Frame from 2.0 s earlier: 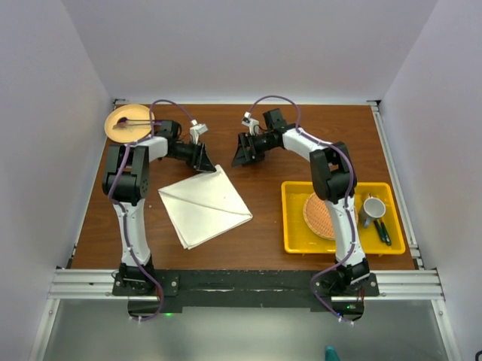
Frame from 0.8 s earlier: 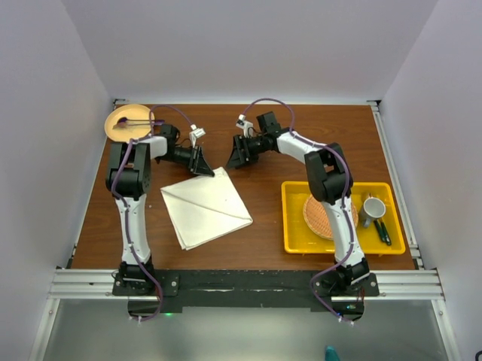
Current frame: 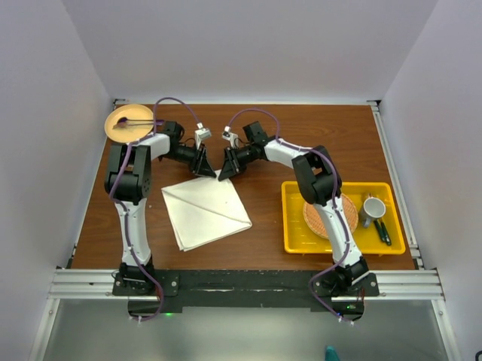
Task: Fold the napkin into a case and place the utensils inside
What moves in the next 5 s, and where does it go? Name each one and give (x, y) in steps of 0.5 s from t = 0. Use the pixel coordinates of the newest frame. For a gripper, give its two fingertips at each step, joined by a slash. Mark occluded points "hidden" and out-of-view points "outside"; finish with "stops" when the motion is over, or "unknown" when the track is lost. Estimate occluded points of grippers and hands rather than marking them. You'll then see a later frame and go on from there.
white cloth napkin: (205, 210) (205, 210) (209, 209) (216, 208) (218, 187) (218, 114) (217, 143) (215, 173) (209, 193) stops
robot's left gripper: (215, 173)/(217, 175) (199, 172)/(203, 180) (196, 182)/(197, 185) (182, 194)/(183, 195) (182, 180)/(182, 180) (182, 112)/(182, 112) (183, 184)/(183, 184) (182, 207)/(182, 207) (172, 210)/(172, 218) (176, 197)/(177, 204) (180, 218)/(180, 222)
robot's right gripper: (219, 180)/(220, 180) (220, 180)/(220, 180) (221, 180)/(221, 180) (226, 175)/(226, 174) (230, 165)/(230, 165) (238, 106)/(238, 106) (235, 191)/(235, 191) (235, 206)/(235, 206) (249, 223)/(234, 208) (232, 200)/(230, 189) (231, 206)/(232, 201)

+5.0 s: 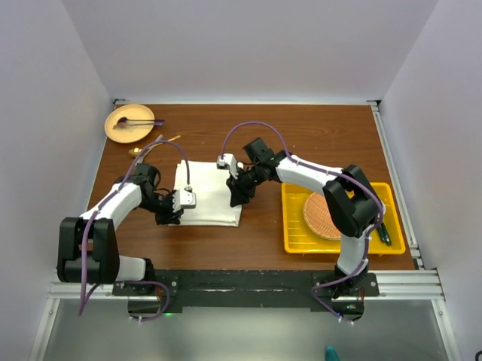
robot's left gripper: (180, 218)/(180, 222) (179, 215)/(179, 218) (179, 216)/(179, 216) (177, 218)/(177, 218) (178, 229)/(178, 229) (177, 203)/(178, 211) (196, 198)/(202, 205) (195, 207)/(197, 203) (189, 198)/(192, 197) (184, 191)/(186, 193) (184, 211)/(184, 213)
robot's right gripper: (231, 206)/(232, 201) (232, 208)/(233, 203) (231, 206)/(232, 201) (229, 203)/(230, 198) (230, 211)/(232, 207) (233, 212)/(236, 208) (217, 209)/(222, 207) (220, 221)/(225, 223) (222, 217)/(227, 216) (228, 215)/(232, 213) (229, 217)/(233, 215)

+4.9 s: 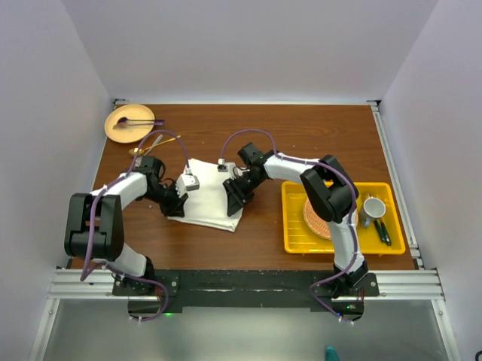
white cloth napkin: (209, 196) (220, 195) (222, 198) (213, 203) (210, 204) (210, 204) (210, 204) (210, 206) (211, 206) (214, 198) (218, 190)
robot's left gripper: (183, 213)/(184, 215) (184, 186)/(187, 192) (191, 200)/(192, 202) (176, 174)/(180, 179) (174, 170)/(183, 172) (175, 174)/(183, 173) (181, 172)/(182, 173) (182, 175)/(182, 176) (183, 175)/(183, 175) (182, 177)/(182, 177) (179, 179)/(179, 179)
robot's right gripper: (229, 215)/(233, 213) (227, 197)/(231, 194) (243, 192)/(247, 189) (229, 223)/(233, 218) (234, 173)/(241, 167) (234, 177)/(240, 172) (234, 177)/(240, 172) (235, 173)/(243, 163) (224, 179)/(227, 170) (225, 200)/(226, 194) (230, 173)/(231, 166)

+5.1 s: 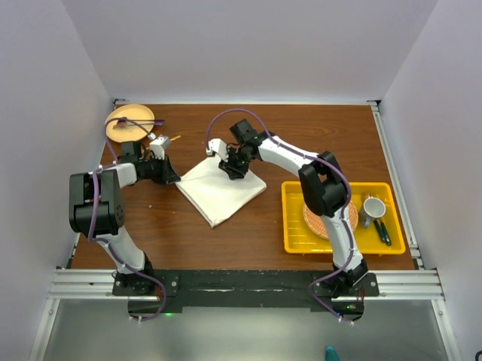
robot's left gripper: (179, 178)/(179, 178) (179, 178)/(180, 178) (181, 178)/(181, 178) (189, 182)/(190, 182) (192, 191)/(192, 191) (192, 192)/(192, 192) (194, 189)/(194, 189) (199, 206)/(199, 206) (197, 209)/(197, 209) (195, 207)/(195, 208) (193, 204)/(193, 205)
robot's right gripper: (230, 179)/(231, 172) (197, 195)/(198, 188) (192, 197)/(194, 191) (192, 196)/(193, 190) (192, 196)/(194, 189) (215, 178)/(219, 171) (218, 196)/(223, 191) (218, 196)/(223, 192) (236, 170)/(248, 167) (225, 153)/(241, 154) (227, 149)/(237, 144)

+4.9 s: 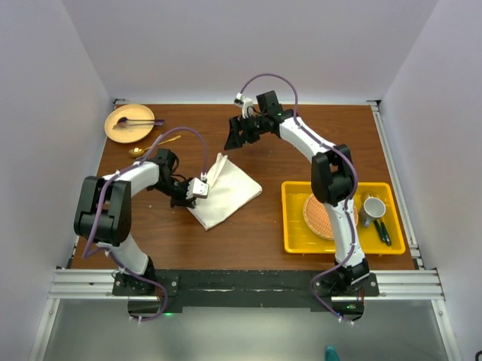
white cloth napkin: (221, 193) (218, 189) (215, 198) (215, 198) (215, 198) (215, 198) (212, 202) stops
robot's left gripper: (194, 206)/(194, 207) (186, 196)/(186, 197) (184, 195)/(183, 196) (183, 196)/(183, 196) (183, 196)/(183, 196) (183, 196)/(183, 196) (181, 195)/(181, 195) (178, 200)/(178, 200) (179, 202)/(179, 203) (173, 191)/(171, 200) (169, 173)/(174, 181)
robot's right gripper: (225, 149)/(237, 144) (237, 179)/(245, 175) (238, 214)/(243, 210) (249, 171)/(257, 159) (236, 170)/(240, 158) (233, 175)/(233, 166) (233, 174)/(233, 174) (237, 194)/(236, 194) (237, 193)/(237, 192) (240, 195)/(240, 195) (241, 195)/(241, 195)

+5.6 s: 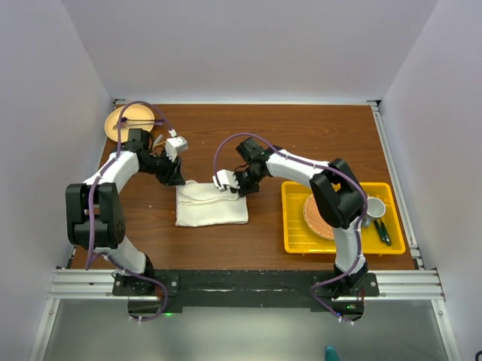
robot's left gripper: (183, 180)/(185, 183) (183, 190)/(183, 190) (182, 203)/(182, 203) (183, 203)/(183, 203) (184, 202)/(184, 203) (178, 178)/(181, 180) (177, 186)/(181, 188) (180, 194)/(180, 194) (178, 201)/(178, 201) stops
robot's right gripper: (241, 195)/(241, 194) (240, 194)/(240, 194) (239, 196)/(239, 195) (231, 183)/(230, 173) (229, 198)/(232, 194) (228, 198)/(231, 194) (228, 198)/(231, 194) (228, 198)/(231, 194) (227, 198)/(231, 194) (208, 180)/(212, 179) (186, 182)/(188, 184)

